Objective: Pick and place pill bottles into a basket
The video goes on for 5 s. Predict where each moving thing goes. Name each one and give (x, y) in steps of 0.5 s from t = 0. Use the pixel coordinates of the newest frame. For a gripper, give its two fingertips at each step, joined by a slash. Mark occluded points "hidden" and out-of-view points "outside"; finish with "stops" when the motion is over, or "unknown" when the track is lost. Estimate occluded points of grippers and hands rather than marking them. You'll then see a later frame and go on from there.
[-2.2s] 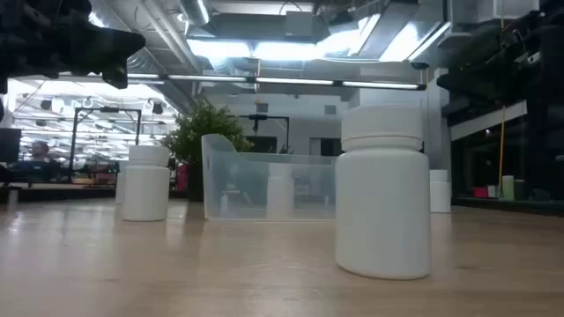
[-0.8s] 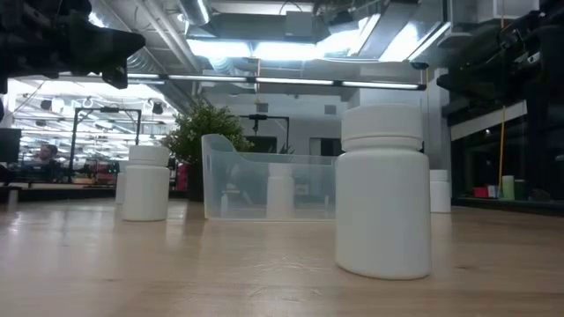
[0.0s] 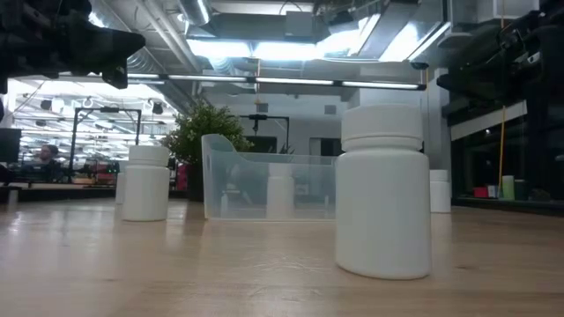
robot's left gripper: (143, 41)/(142, 41) (143, 41)/(142, 41) (145, 43)/(145, 43) (156, 61)/(156, 61) (159, 87)/(159, 87) (158, 100)/(158, 100) (164, 116)/(164, 116) (174, 94)/(174, 94) (180, 105)/(180, 105) (182, 100)/(182, 100) (182, 100)/(182, 100)
robot's right gripper: (443, 85)/(441, 87) (443, 85)/(441, 87) (443, 83)/(441, 85) (443, 86)/(441, 87) (442, 86)/(441, 88) (442, 87)/(441, 87) (434, 81)/(434, 81) (415, 84)/(415, 85) (395, 66)/(395, 66) (388, 100)/(388, 100) (383, 112)/(383, 112)

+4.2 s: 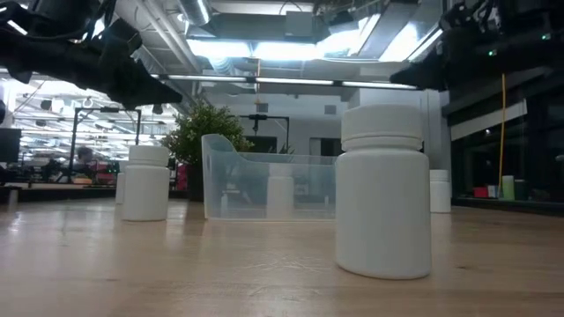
robot's right gripper: (392, 83)/(392, 84) (387, 103)/(387, 103) (384, 115)/(384, 115) (384, 115)/(385, 115) (384, 114)/(385, 115) (382, 113)/(387, 117) (372, 144)/(377, 146) (363, 150)/(368, 152) (351, 166)/(355, 167) (349, 173)/(354, 173) (345, 182)/(351, 182)

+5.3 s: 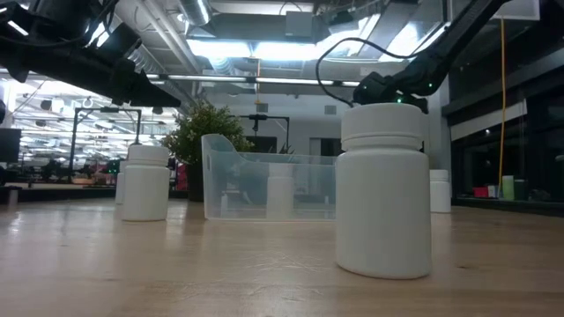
white pill bottle: hidden hidden hidden hidden (345, 126) (341, 103) (332, 106) (328, 123) (327, 142) (324, 171) (324, 179)
robot's right gripper: (345, 182)/(352, 181) (347, 182)/(352, 182) (346, 182)/(350, 182) (346, 159)/(348, 161) (343, 108)/(342, 112) (350, 91)/(343, 98) (335, 93)/(328, 99) (334, 99)/(327, 105) (333, 132)/(326, 135) (327, 160)/(320, 161) (327, 168)/(320, 168)

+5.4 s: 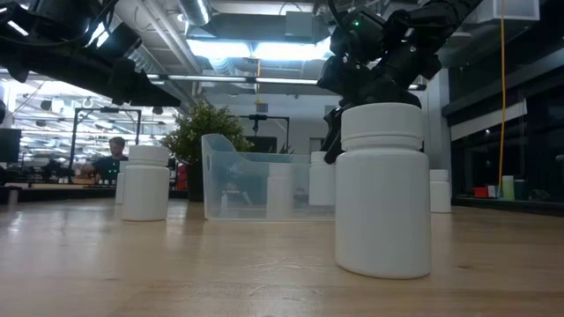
robot's left gripper: (180, 104)/(180, 104) (180, 104)/(180, 104) (180, 104)/(180, 104) (180, 104)/(180, 104) (180, 104)/(180, 104) (181, 103)/(181, 102) (181, 98)/(179, 98) (181, 98)/(179, 96) (175, 102)/(180, 98) (155, 106)/(163, 103) (132, 116)/(147, 115)
robot's right gripper: (327, 168)/(319, 168) (326, 169)/(319, 168) (326, 169)/(319, 168) (326, 164)/(317, 163) (326, 123)/(318, 125) (355, 67)/(354, 68) (380, 82)/(380, 82) (381, 89)/(381, 89) (379, 93)/(379, 93) (377, 99)/(377, 99) (379, 104)/(379, 104)

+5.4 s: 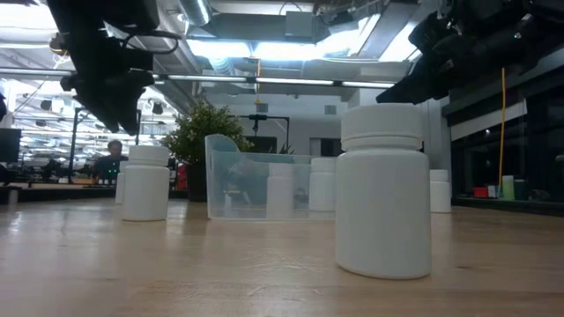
white pill bottle: (128, 183) (128, 183) (128, 183) (128, 183) (128, 183) (128, 183) (128, 183) (130, 180) (143, 166) (158, 149) (188, 121)
robot's left gripper: (117, 133)/(134, 136) (123, 144)/(140, 147) (127, 154)/(143, 158) (127, 160)/(143, 163) (131, 170)/(145, 172) (131, 169)/(144, 171) (126, 172)/(136, 173) (127, 171)/(137, 173) (141, 168)/(147, 168) (153, 139)/(157, 136) (181, 107)/(181, 98)

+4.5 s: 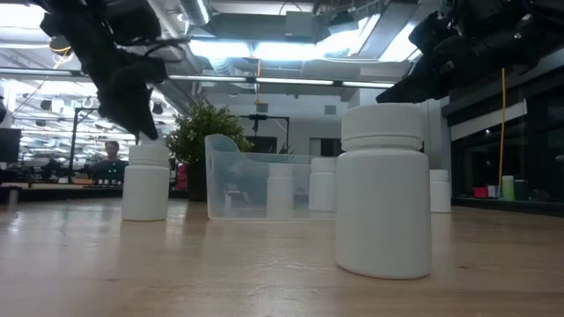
white pill bottle: (155, 152) (187, 122) (211, 107) (246, 106) (270, 131) (279, 156) (283, 171) (285, 174) (289, 175) (291, 179) (292, 183)
robot's left gripper: (151, 142)/(155, 138) (180, 108)/(180, 100) (196, 103)/(196, 94) (245, 101)/(244, 94) (273, 115)/(271, 111) (277, 150)/(276, 148) (282, 160)/(282, 158) (283, 162)/(284, 160) (285, 161)/(286, 159) (289, 158)/(290, 156) (291, 153)/(292, 153)

